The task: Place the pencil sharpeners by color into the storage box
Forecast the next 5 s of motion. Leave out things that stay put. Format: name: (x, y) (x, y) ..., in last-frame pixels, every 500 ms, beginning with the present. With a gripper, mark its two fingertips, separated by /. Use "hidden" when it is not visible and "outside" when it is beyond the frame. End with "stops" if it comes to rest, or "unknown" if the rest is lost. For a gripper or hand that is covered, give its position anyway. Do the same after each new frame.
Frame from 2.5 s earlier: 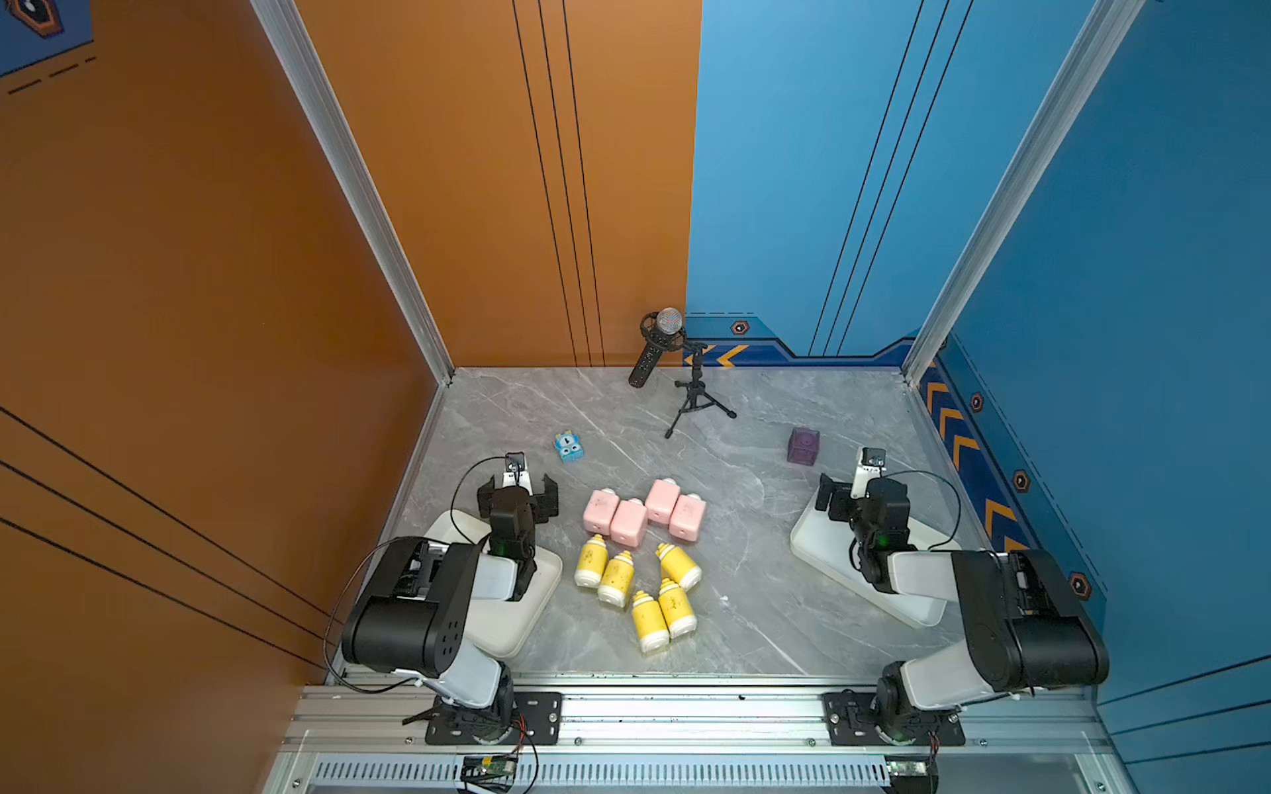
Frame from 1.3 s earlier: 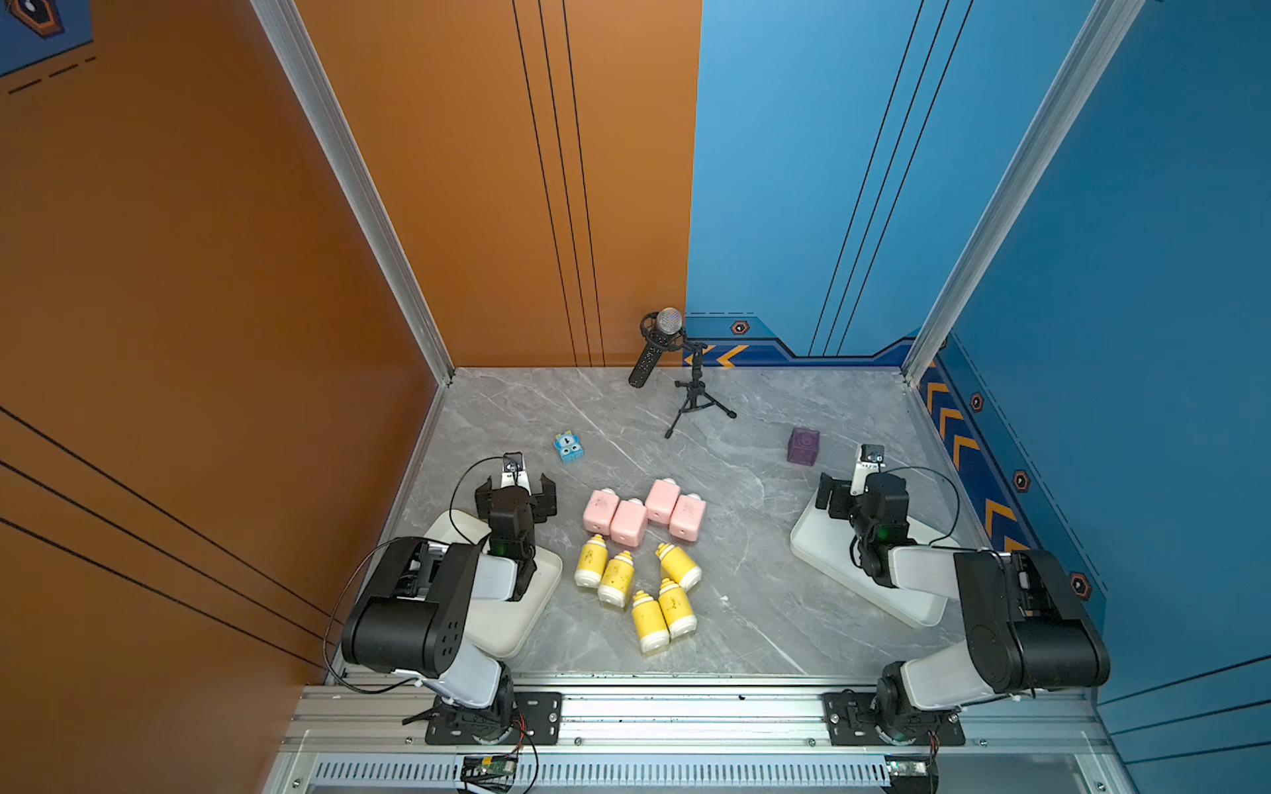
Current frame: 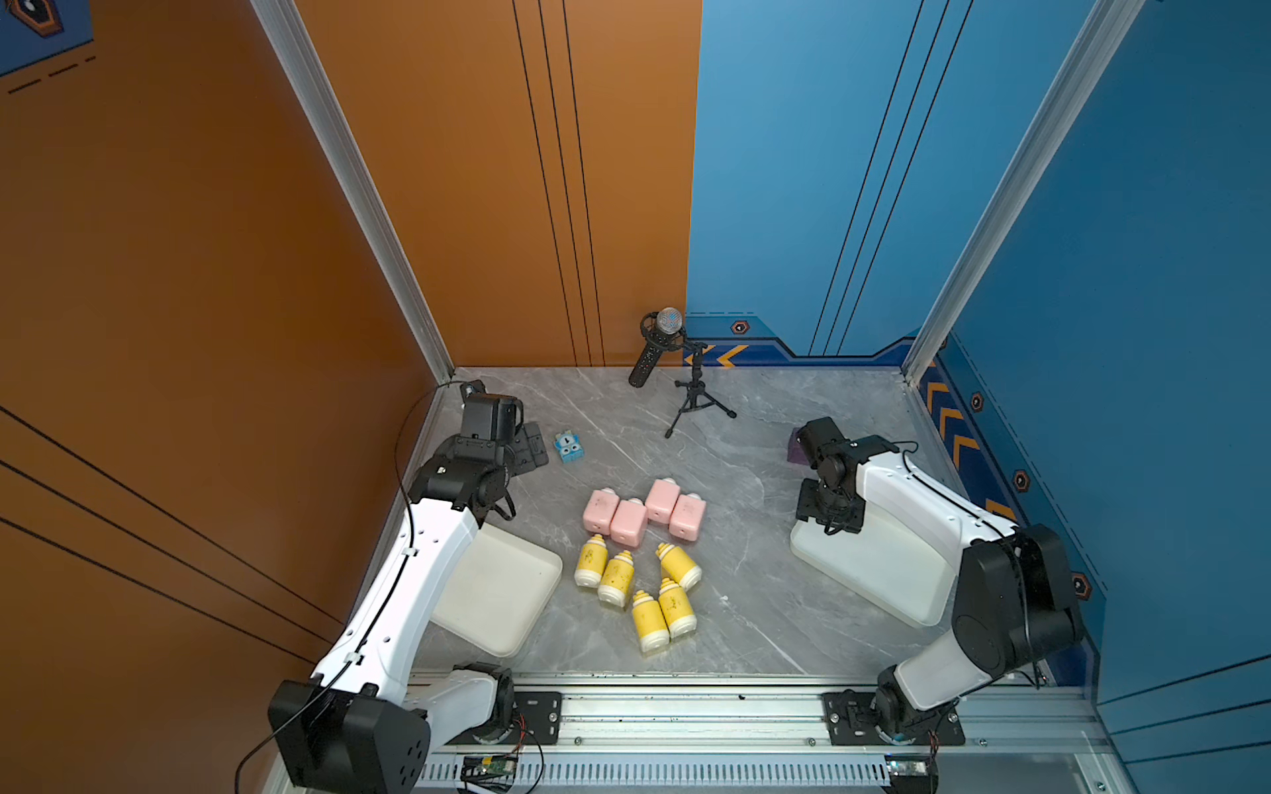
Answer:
white storage tray: (876, 556) (873, 553) (866, 540) (846, 530) stops
robot's right gripper: (807, 517)/(839, 525) (789, 526)/(811, 529) (788, 536)/(792, 537) (772, 560)/(773, 560) (760, 565)/(771, 563) (737, 537)/(763, 530) (692, 567)/(717, 551) (673, 573)/(699, 554) stops

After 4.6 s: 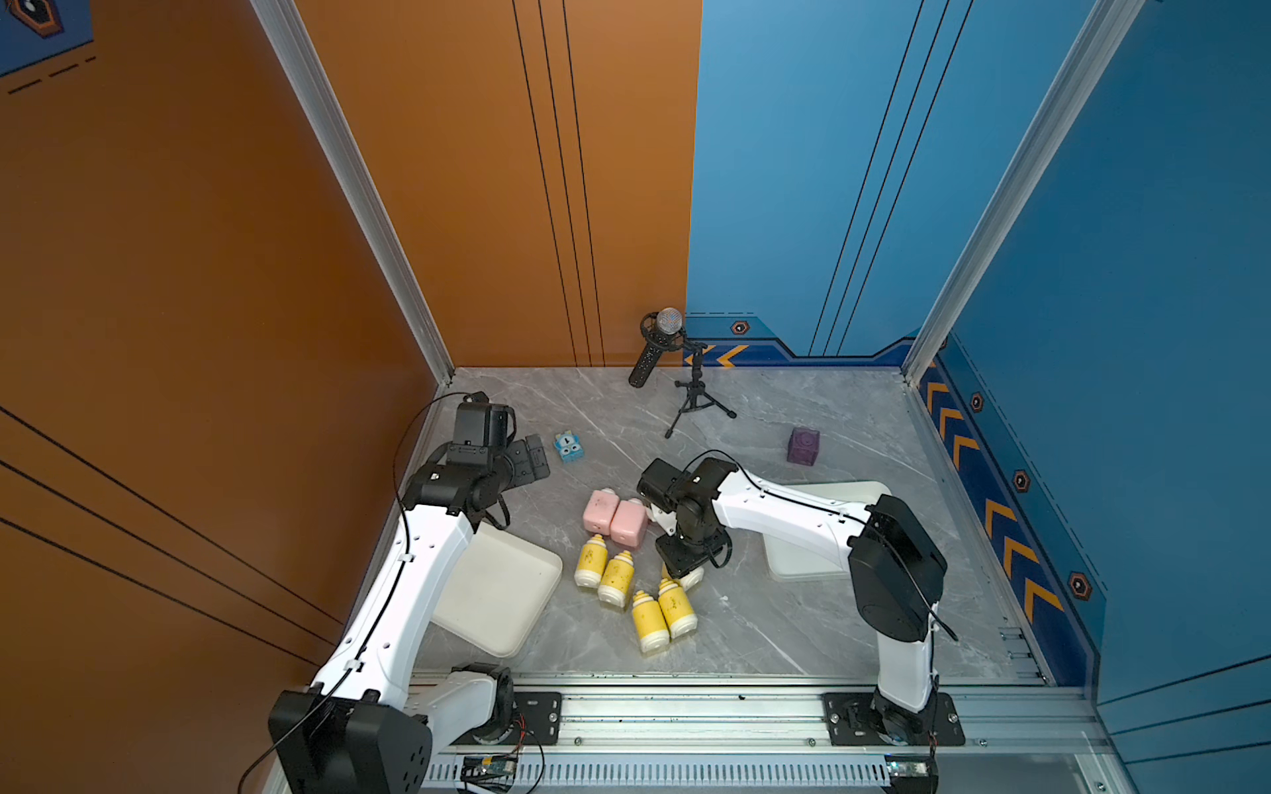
yellow pencil sharpener: (681, 566) (693, 568) (747, 552) (794, 536) (793, 542) (778, 546) (765, 544) stops
robot's right gripper: (673, 574)/(693, 561) (687, 572)/(706, 560) (749, 545)/(772, 537) (785, 534)/(809, 531) (781, 542)/(805, 540) (767, 547)/(791, 545) (754, 543)/(778, 541) (754, 545)/(778, 544) (754, 545)/(778, 545) (751, 543)/(787, 543) (737, 542)/(775, 536)

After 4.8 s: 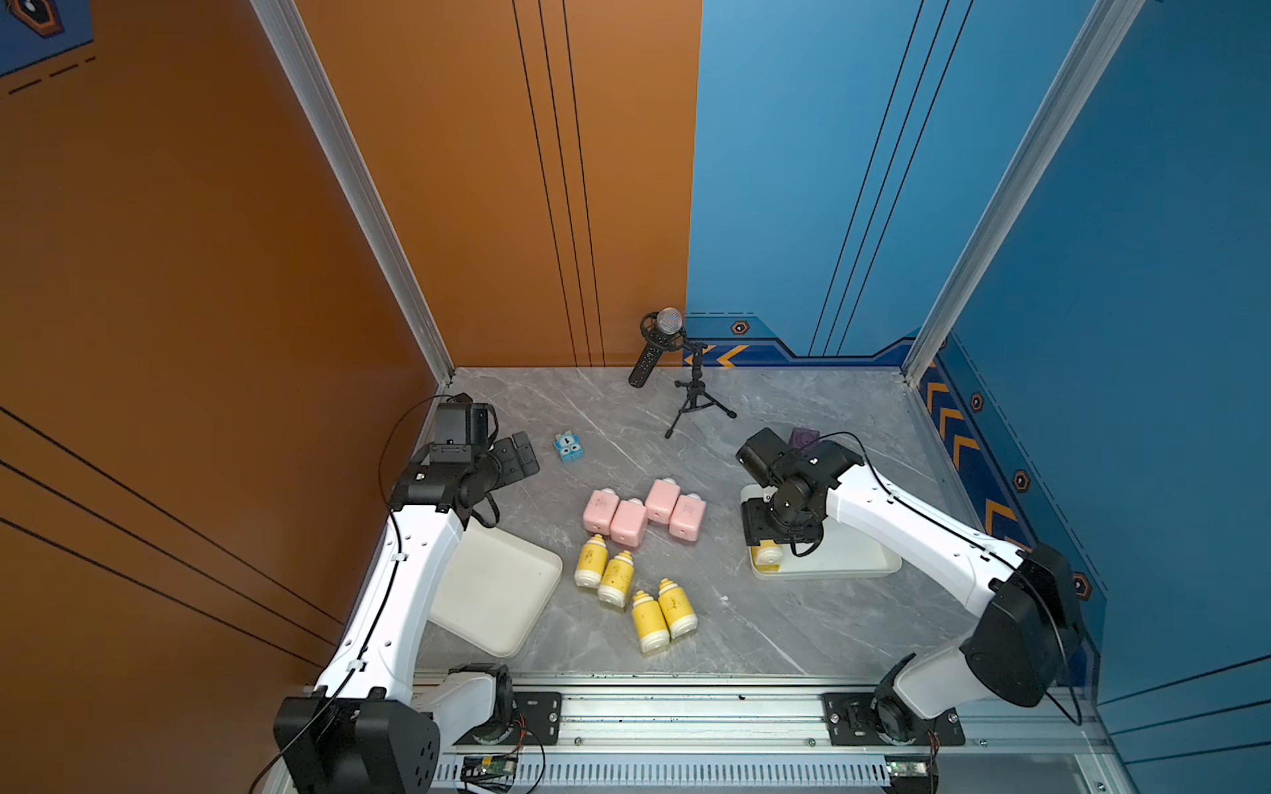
yellow pencil sharpener: (677, 609) (677, 609) (677, 609) (677, 609) (677, 609) (679, 609) (696, 591) (755, 536) (808, 516) (813, 525) (804, 531)
robot's right gripper: (749, 538)/(787, 536) (705, 585)/(738, 571) (684, 600)/(714, 586) (670, 610)/(699, 596) (667, 614)/(694, 601) (669, 614)/(692, 604) (687, 596)/(711, 588) (744, 534)/(770, 530) (809, 507)/(836, 507) (806, 522)/(831, 522) (794, 530)/(819, 530)

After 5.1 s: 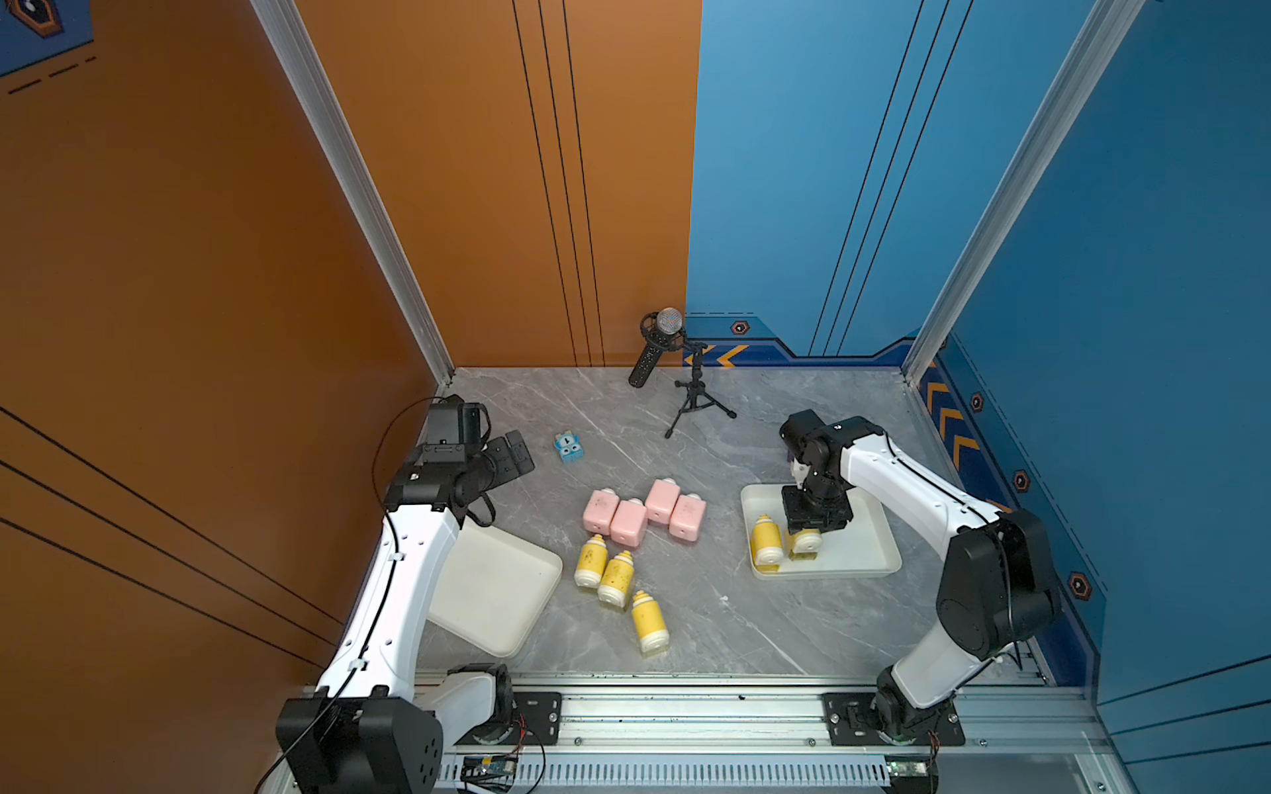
robot's right gripper: (792, 531)/(816, 531) (784, 536)/(808, 535) (784, 541)/(808, 540) (781, 540)/(809, 540) (780, 535)/(812, 535) (760, 533)/(794, 529) (691, 596)/(726, 583) (652, 605)/(687, 590) (643, 610)/(678, 595) (641, 616)/(677, 601) (631, 628)/(667, 613)

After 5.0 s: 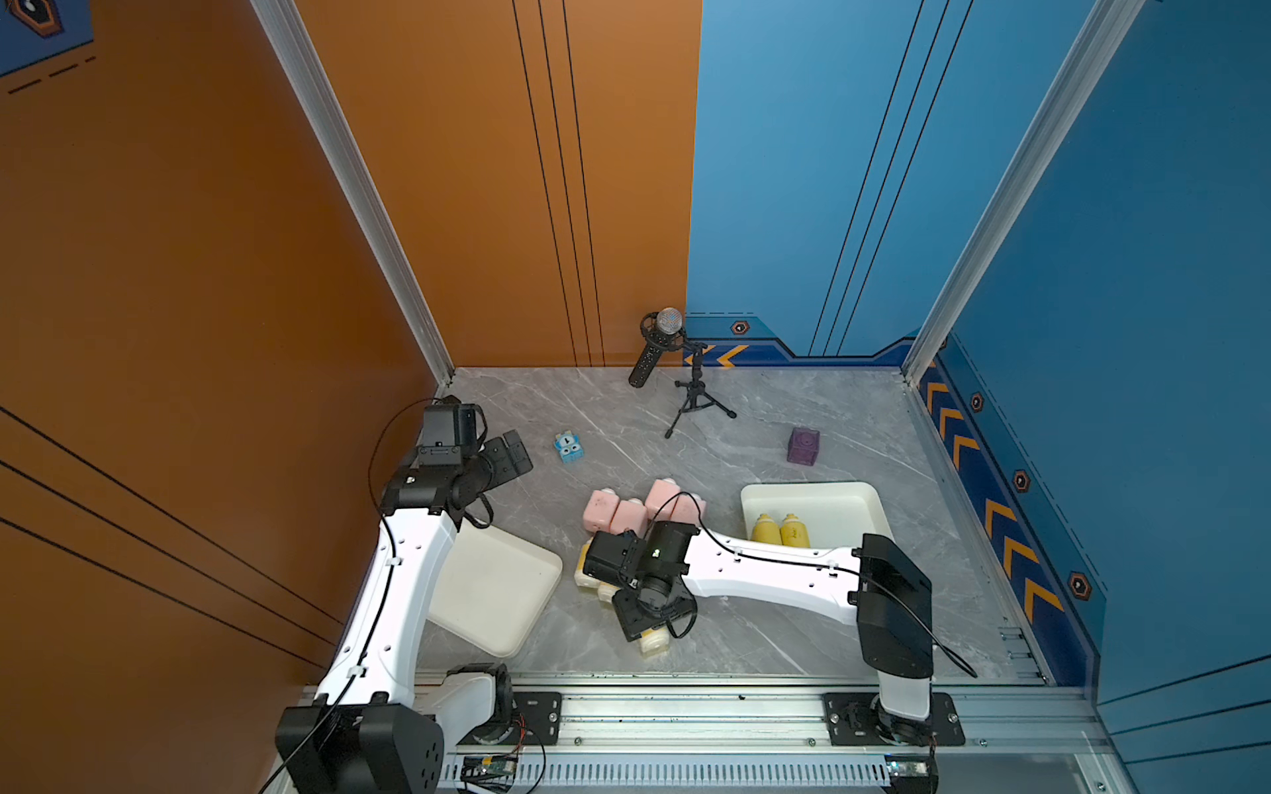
yellow pencil sharpener: (649, 623) (648, 625) (673, 608) (725, 567) (802, 526) (844, 518) (834, 532) (829, 537) stops
robot's right gripper: (631, 628)/(667, 612) (636, 632)/(662, 621) (663, 616)/(688, 606) (708, 566)/(734, 559) (792, 523)/(819, 520) (832, 513)/(859, 512) (821, 529)/(847, 527) (816, 537)/(841, 536) (812, 539)/(836, 538) stops

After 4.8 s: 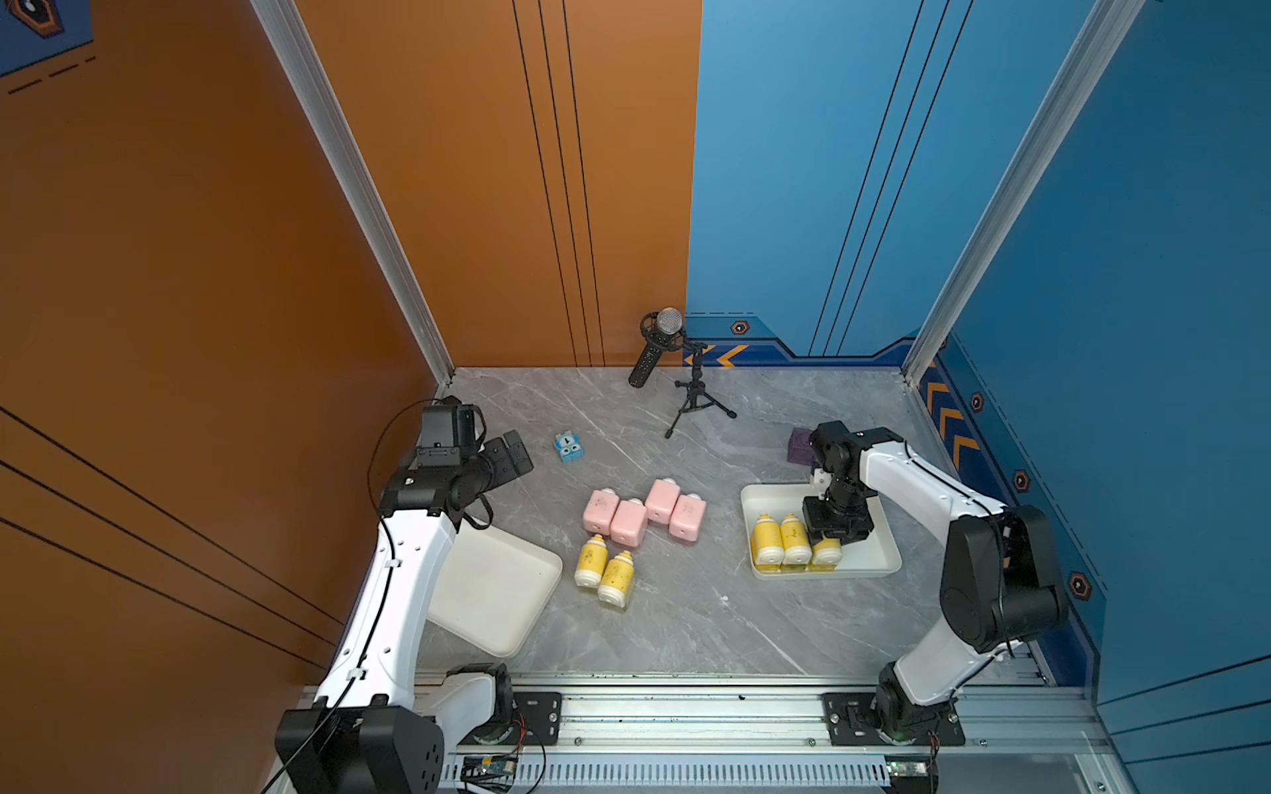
yellow pencil sharpener: (618, 580) (618, 580) (618, 580) (618, 580) (618, 580) (618, 580) (626, 587) (646, 586) (725, 541) (829, 511) (871, 507)
robot's right gripper: (811, 544)/(837, 544) (812, 533)/(845, 534) (733, 547)/(769, 546) (640, 546)/(676, 549) (607, 562)/(641, 564) (606, 570)/(640, 572) (610, 579)/(635, 580) (627, 585)/(653, 584) (712, 532)/(740, 531) (828, 498)/(857, 500) (856, 500)/(885, 499)

